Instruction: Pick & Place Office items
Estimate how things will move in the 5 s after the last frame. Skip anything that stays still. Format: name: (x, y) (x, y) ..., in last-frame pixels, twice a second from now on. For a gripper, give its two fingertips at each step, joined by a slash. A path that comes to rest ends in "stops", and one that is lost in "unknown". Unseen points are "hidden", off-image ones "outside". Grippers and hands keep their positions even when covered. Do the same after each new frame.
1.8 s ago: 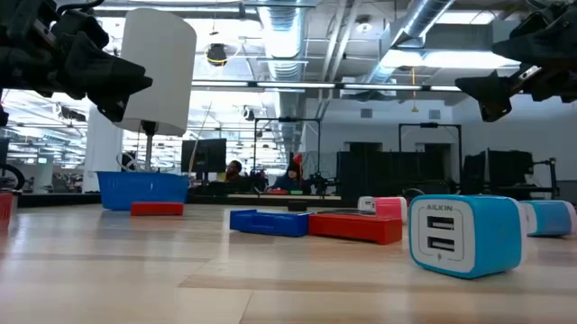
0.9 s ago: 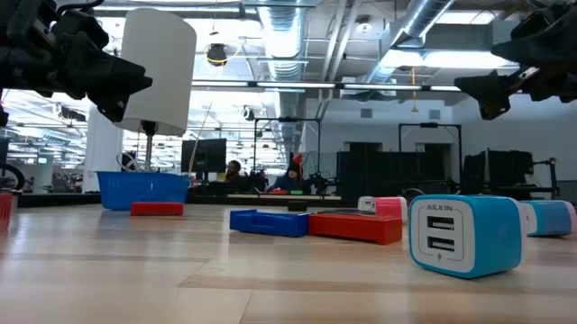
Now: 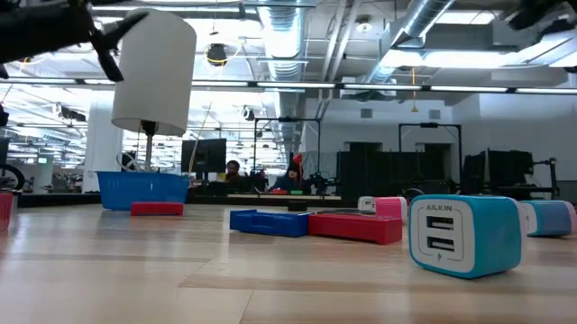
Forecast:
robot's left gripper: (147, 7)/outside (149, 16)/(145, 4) (177, 0)/outside outside outside outside outside outside outside outside outside

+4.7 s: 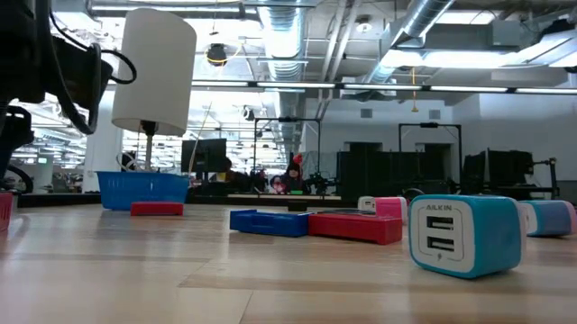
red and white charger: (3, 210) (3, 210) (20, 174) (153, 71) hidden hidden hidden hidden hidden hidden hidden
robot's left gripper: outside outside (48, 186)/(58, 174) (194, 49)/(201, 8) outside outside outside outside outside outside outside

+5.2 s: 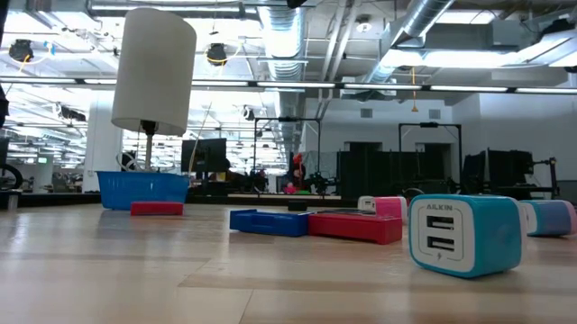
robot's left gripper: outside outside outside outside outside (230, 2)/outside outside outside outside (211, 34)/(211, 11) (222, 41)/(212, 11)
robot's right gripper: outside outside outside outside outside outside outside outside outside (509, 2)/(539, 32) outside

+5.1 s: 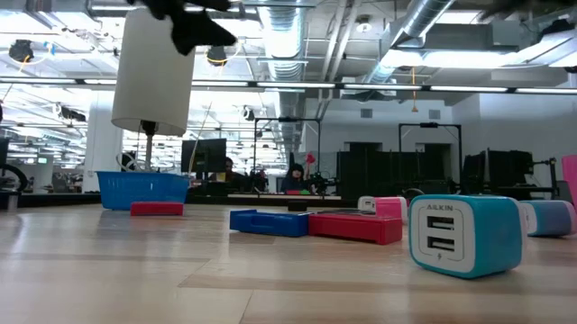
robot's left gripper: (240, 42)/(237, 11) (238, 10)/outside outside outside outside outside outside outside outside outside outside
robot's right gripper: outside/(478, 25) (404, 79)/(432, 90) (378, 153)/(417, 155) (361, 194)/(406, 194) (370, 209)/(417, 209) (373, 209)/(417, 208) (384, 209)/(407, 208) (401, 158)/(414, 160) outside outside outside

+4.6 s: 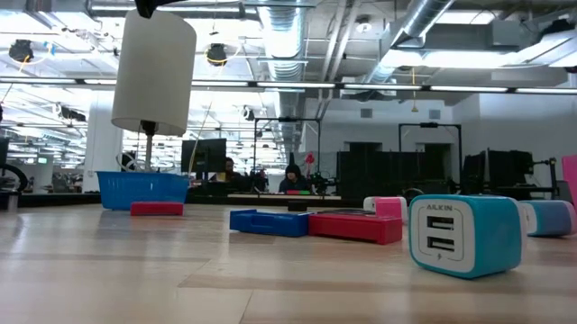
pink and white charger: (390, 211) (390, 211) (390, 211) (390, 211) (390, 211) (390, 211) (390, 211) (390, 211) (393, 203) (409, 164) hidden
robot's left gripper: outside outside outside outside (201, 10)/outside (189, 26)/outside (188, 24)/outside (190, 22)/outside (190, 19)/outside (189, 14)/outside (189, 13)/outside
robot's right gripper: outside outside outside outside (507, 26)/(545, 58) (399, 42)/(418, 71) (417, 88)/(410, 104) (409, 158)/(393, 165) (388, 208)/(376, 207) (399, 188)/(394, 191) outside

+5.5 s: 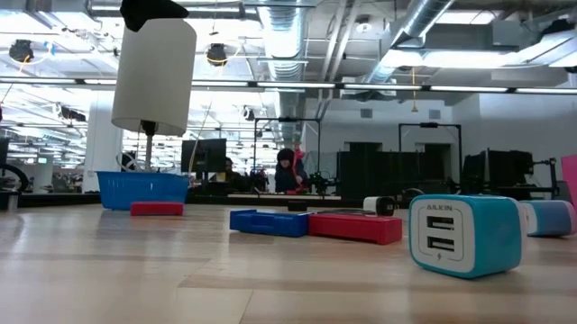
robot's left gripper: (189, 13)/outside outside stops
robot's right gripper: outside outside outside outside (522, 68)/(520, 85) (469, 130)/(460, 138) (483, 154)/(469, 162) (515, 189)/(488, 190) (565, 215)/(523, 207) (555, 229)/(517, 219) (532, 226)/(516, 222)

